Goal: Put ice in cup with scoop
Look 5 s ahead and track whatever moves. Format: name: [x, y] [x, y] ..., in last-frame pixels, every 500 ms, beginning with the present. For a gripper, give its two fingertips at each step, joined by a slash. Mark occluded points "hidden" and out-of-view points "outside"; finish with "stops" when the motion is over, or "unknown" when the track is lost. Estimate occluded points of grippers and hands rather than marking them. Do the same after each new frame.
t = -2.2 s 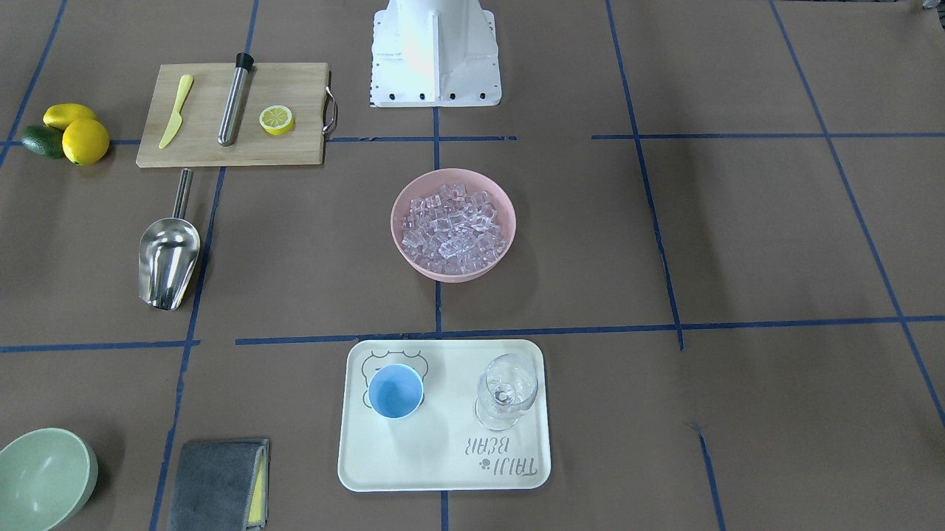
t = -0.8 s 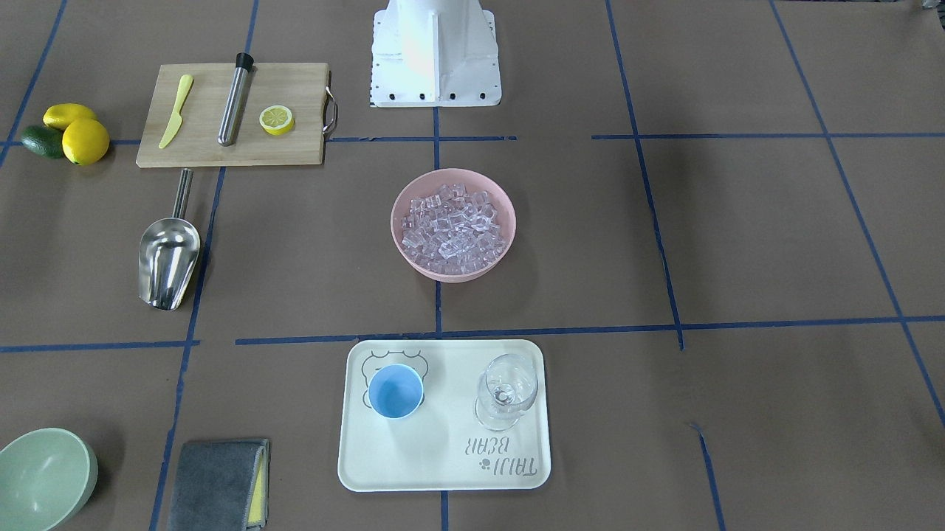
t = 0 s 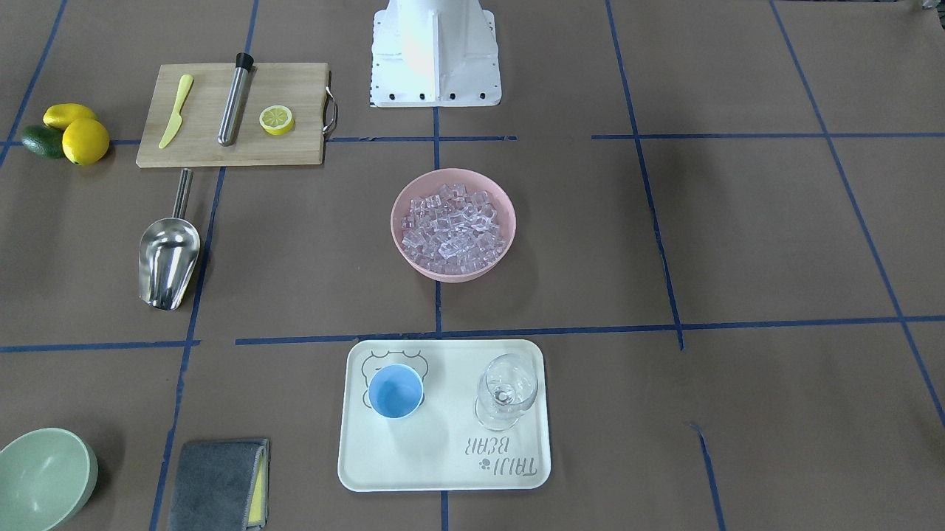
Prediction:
robot's left gripper: outside outside outside/[892, 215] [802, 260]/[762, 216] [686, 272]/[659, 226] [583, 269]/[570, 225] [540, 264]/[532, 220] stops
robot's right gripper: outside outside outside outside outside outside [38, 194]/outside [117, 197]/[61, 205] [185, 185]/[134, 190] [205, 181]/[157, 185] [209, 182]/[168, 185]

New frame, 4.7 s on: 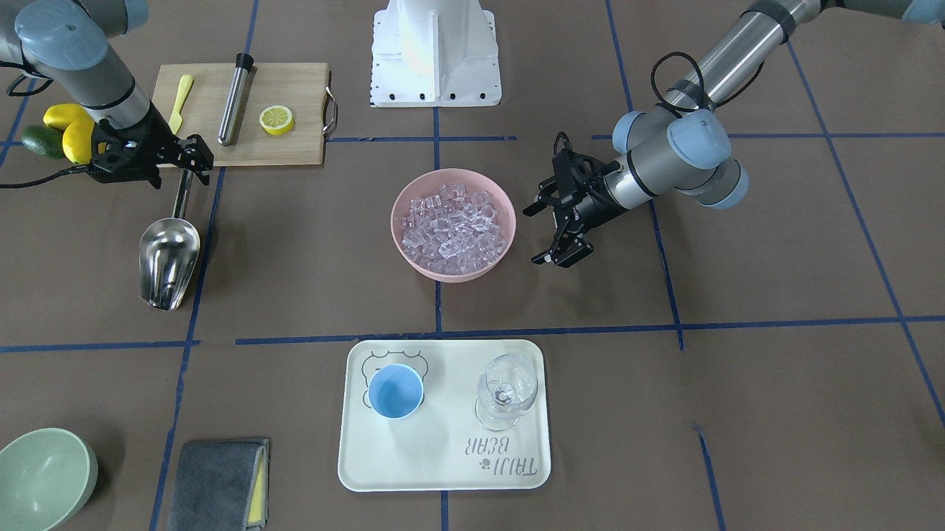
metal scoop: [170, 252] [174, 252] [178, 252] [197, 240] [220, 225] [268, 205] [321, 183] [360, 168] [373, 166] [384, 165] [390, 165]
robot's right gripper: [208, 181]/[162, 185] [208, 182]/[176, 184] [199, 183]/[187, 183] [199, 174]/[186, 176] [194, 163]/[182, 169] [231, 164]/[220, 172] [273, 129]/[262, 138] [288, 102]/[277, 111] [301, 97]/[291, 105] [319, 94]/[309, 103] [329, 91]/[320, 100]

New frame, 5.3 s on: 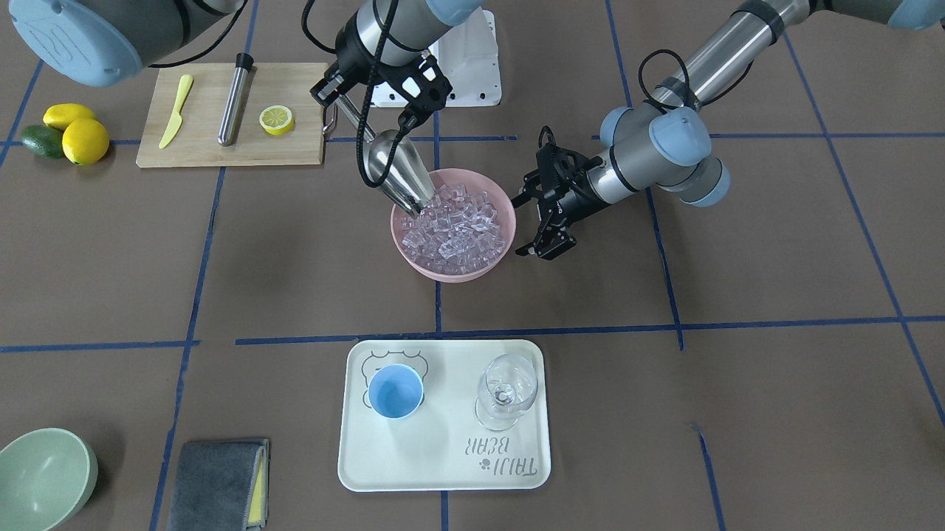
metal scoop: [394, 165] [410, 171] [425, 181] [435, 196] [437, 203] [440, 209] [435, 208] [430, 206] [426, 203] [422, 197] [415, 202]
clear ice cube: [449, 221] [450, 221] [453, 222] [462, 225] [468, 228] [474, 232] [470, 230] [465, 229] [458, 229] [453, 224] [445, 231]
clear ice cube: [439, 226] [439, 226] [443, 227] [452, 229] [457, 233] [462, 236] [458, 234] [453, 233] [447, 234] [442, 230] [434, 237]
clear ice cube: [486, 245] [486, 245] [488, 246] [493, 251] [497, 261] [501, 270] stops
robot's right gripper: [329, 89]/[320, 98] [348, 94]/[340, 103] [360, 115]/[352, 124] [366, 142]/[359, 151] [367, 162]/[361, 171] [362, 168]/[355, 177] [357, 169]/[350, 178] [361, 159]/[353, 168] [366, 143]/[357, 151] [360, 135]/[350, 143] [355, 125]/[345, 134]

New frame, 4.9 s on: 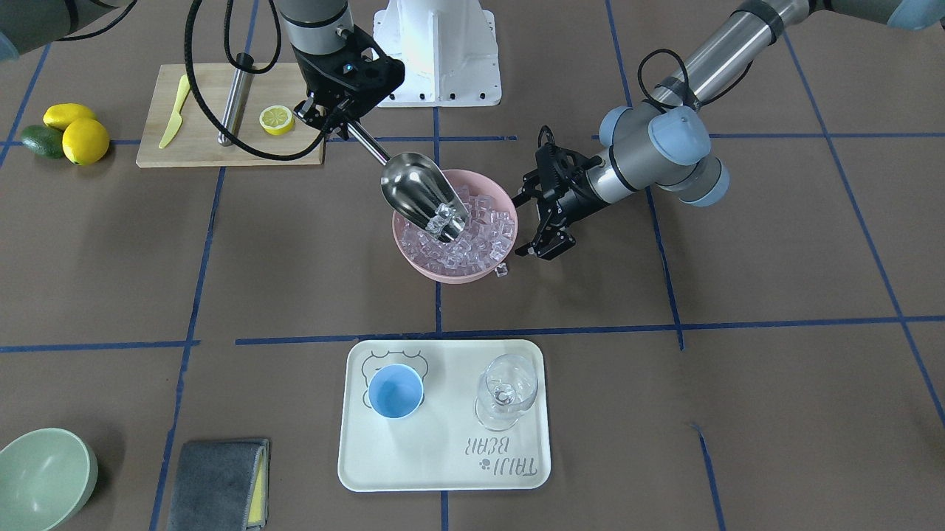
metal scoop: [419, 192] [404, 229] [388, 266] [373, 303] [358, 303] [351, 299] [348, 296] [329, 289] [273, 271] [234, 259] [196, 247]
clear ice cube: [450, 220] [433, 260] [415, 300] [397, 340] [397, 372] [405, 389] stops
clear ice cube: [439, 226] [421, 267] [403, 308] [385, 349] [390, 385] [391, 395] stops
robot's right gripper: [356, 128]/[346, 136] [359, 125]/[348, 133] [345, 158]/[332, 164] [338, 210]/[324, 216] [311, 207]/[296, 215] [297, 197]/[281, 205] [296, 196]/[281, 204] [281, 191]/[265, 199] [234, 176]/[218, 183] [202, 159]/[185, 162] [184, 163]/[170, 165]

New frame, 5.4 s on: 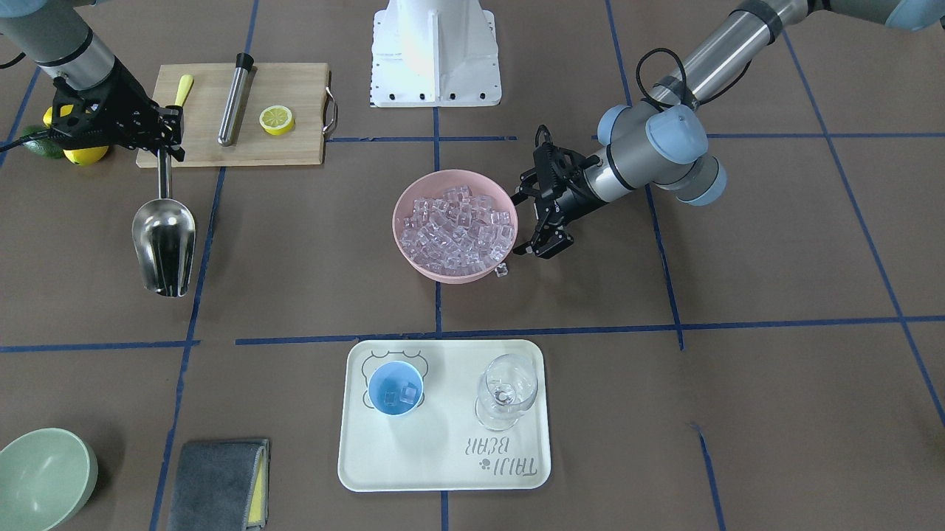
robot's left gripper: [517, 256]/[508, 212] [515, 257]/[507, 213] [515, 257]/[506, 213] [515, 256]/[506, 213] [515, 256]/[506, 212] [515, 256]/[506, 212] [523, 260]/[513, 216] [559, 279]/[545, 234] [656, 310]/[629, 266] [838, 319]/[792, 277] outside
robot's right gripper: [184, 158]/[171, 159] [197, 162]/[185, 163] [201, 166]/[189, 166] [205, 168]/[194, 168] [222, 164]/[180, 164] [208, 165]/[158, 169] [127, 175]/[68, 186] outside outside outside outside

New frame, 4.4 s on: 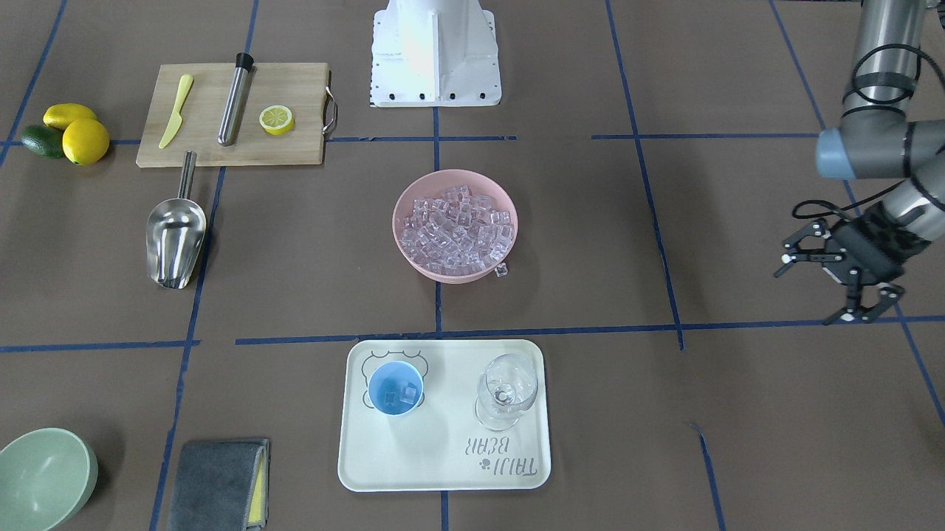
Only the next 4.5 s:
robot's left gripper: [814, 322]/[771, 278] outside/[941, 264] outside outside outside outside outside stops

